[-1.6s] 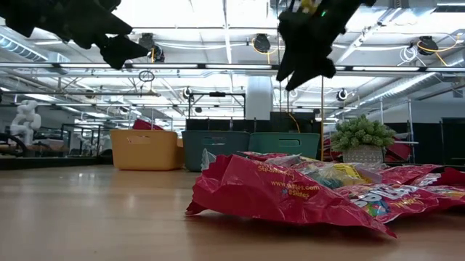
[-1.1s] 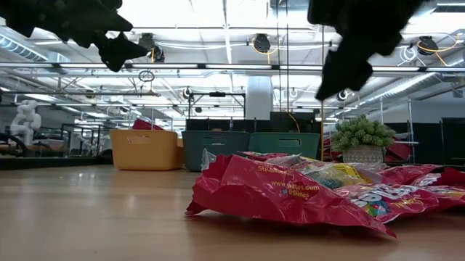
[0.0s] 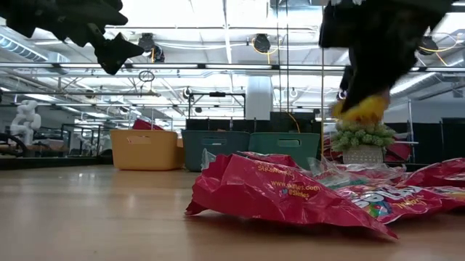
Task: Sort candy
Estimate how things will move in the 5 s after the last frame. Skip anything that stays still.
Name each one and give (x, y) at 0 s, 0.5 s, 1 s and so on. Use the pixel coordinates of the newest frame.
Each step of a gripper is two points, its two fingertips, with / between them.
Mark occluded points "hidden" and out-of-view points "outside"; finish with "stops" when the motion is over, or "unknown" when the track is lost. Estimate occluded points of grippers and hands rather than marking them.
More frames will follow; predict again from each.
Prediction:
yellow candy packet: (361, 110) (321, 104) (288, 99) hidden hidden hidden hidden hidden hidden hidden hidden
small red candy packet: (270, 162) (270, 162) (270, 162) (270, 162) (270, 162) (270, 162) (272, 165) (276, 94) (229, 78) hidden hidden
robot's left gripper: (143, 52)/(125, 22) (145, 50)/(127, 22) (146, 50)/(130, 23) (146, 50)/(130, 23) (146, 50)/(130, 22) (146, 50)/(130, 22) (146, 50)/(130, 21) (145, 51)/(130, 20) (147, 47)/(132, 16) (147, 46)/(131, 16) (129, 51)/(108, 18)
robot's right gripper: (344, 117)/(344, 117) (290, 70)/(290, 70) (278, 104)/(283, 107) (273, 102)/(285, 109) (264, 90)/(273, 102) (261, 100)/(258, 109) (281, 171)/(274, 173) (269, 90)/(269, 92) (221, 59)/(222, 59) (175, 76)/(175, 76) (160, 101)/(168, 106)

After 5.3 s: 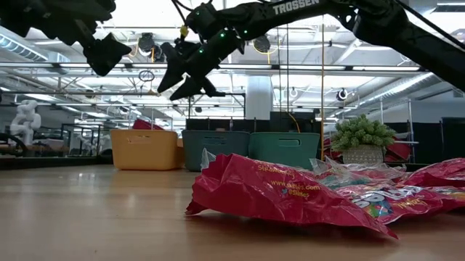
small red candy packet: hidden hidden hidden hidden hidden hidden hidden (182, 58) (150, 119) hidden hidden
robot's right gripper: (160, 89)/(171, 97) (162, 89)/(174, 97) (219, 75)/(227, 83) (236, 68)/(243, 81) (244, 153)/(239, 155) (263, 164)/(263, 164) (241, 43)/(241, 43) (174, 53)/(178, 55) (157, 90)/(165, 93) (159, 89)/(171, 94) (216, 57)/(222, 65)

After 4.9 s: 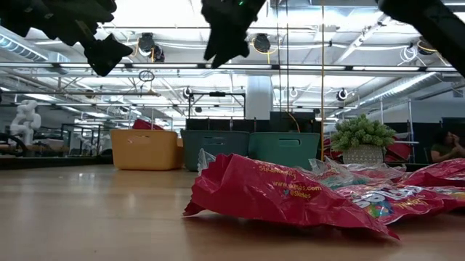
small red candy packet: hidden hidden hidden hidden (236, 63) (180, 77) (150, 126) (144, 139) stops
robot's left gripper: (131, 53)/(111, 20) (131, 53)/(111, 20) (131, 52)/(112, 20) (132, 52)/(112, 20) (133, 51)/(113, 19) (136, 44)/(117, 11) stops
robot's right gripper: (205, 59)/(212, 67) (250, 80)/(255, 91) (261, 159)/(262, 162) (280, 173)/(280, 173) (239, 44)/(239, 44) (173, 66)/(175, 68) (156, 107)/(164, 110) (157, 103)/(169, 108) (194, 89)/(200, 97) (238, 153)/(239, 153) (248, 174)/(249, 174)

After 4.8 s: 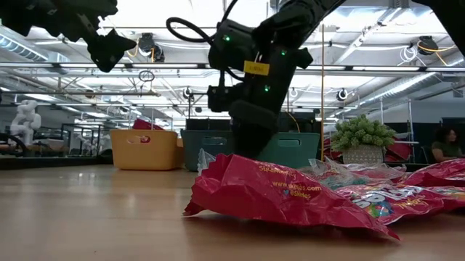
pink wrapped candy: hidden hidden hidden hidden hidden hidden hidden hidden (210, 40) (221, 97) hidden
robot's left gripper: (135, 46)/(115, 12) (135, 44)/(116, 10) (135, 44)/(116, 11) (135, 45)/(115, 11) (135, 44)/(116, 11) (136, 44)/(116, 10) (135, 44)/(116, 11) (136, 44)/(116, 11) (136, 43)/(116, 10) (141, 44)/(124, 14) (144, 46)/(130, 18)
robot's right gripper: (238, 181)/(240, 180) (219, 86)/(219, 87) (226, 82)/(228, 84) (223, 83)/(236, 90) (220, 69)/(233, 81) (218, 28)/(220, 44) (232, 144)/(217, 142) (251, 162)/(248, 162) (209, 13)/(209, 13) (219, 85)/(221, 86) (212, 87)/(222, 93)

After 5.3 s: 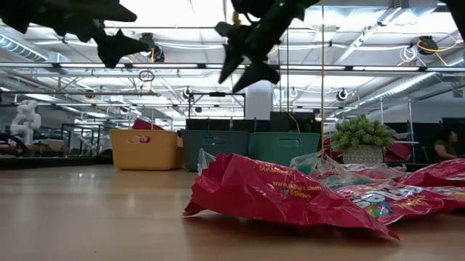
green candy in clear wrapper: (307, 167) (307, 167) (307, 167) (307, 167) (307, 167) (289, 163) (261, 136) (231, 102) hidden hidden hidden
large red Skittles bag: (280, 196) (280, 196) (280, 196) (280, 196) (280, 196) (293, 204) (296, 207) stops
robot's left gripper: (148, 48)/(135, 19) (151, 47)/(137, 9) (160, 35)/outside (225, 39)/(223, 5) (291, 117)/(298, 106) (284, 193)/(290, 201) (280, 103)/(281, 103) (226, 85)/(226, 85) (209, 100)/(215, 98) (211, 98)/(219, 96) (219, 90)/(220, 84)
robot's right gripper: (219, 82)/(231, 91) (275, 54)/(284, 59) (358, 64)/(366, 74) (440, 72)/(443, 83) outside outside outside outside (464, 60)/outside (445, 65)/(454, 79) (448, 62)/(455, 77)

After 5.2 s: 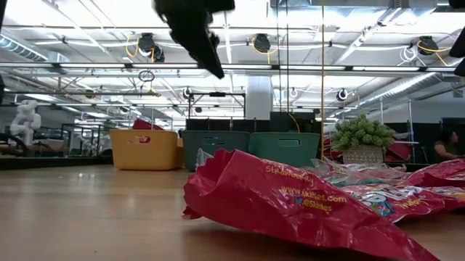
green candy in clear wrapper: (208, 167) (208, 167) hidden (214, 125) (226, 98) (223, 97) hidden hidden hidden hidden hidden
robot's left gripper: (220, 77)/(215, 70) (256, 56)/(240, 38) (250, 200)/(213, 221) (224, 168)/(223, 168) (254, 82)/(254, 82) (231, 98)/(236, 97) (235, 91)/(242, 91) (249, 82)/(253, 81) (252, 38)/(253, 31) outside (319, 59)/(333, 20)
robot's right gripper: (452, 58)/(457, 74) outside/(464, 52) outside outside outside (462, 17)/(461, 42) (463, 29)/(462, 51) outside outside outside outside

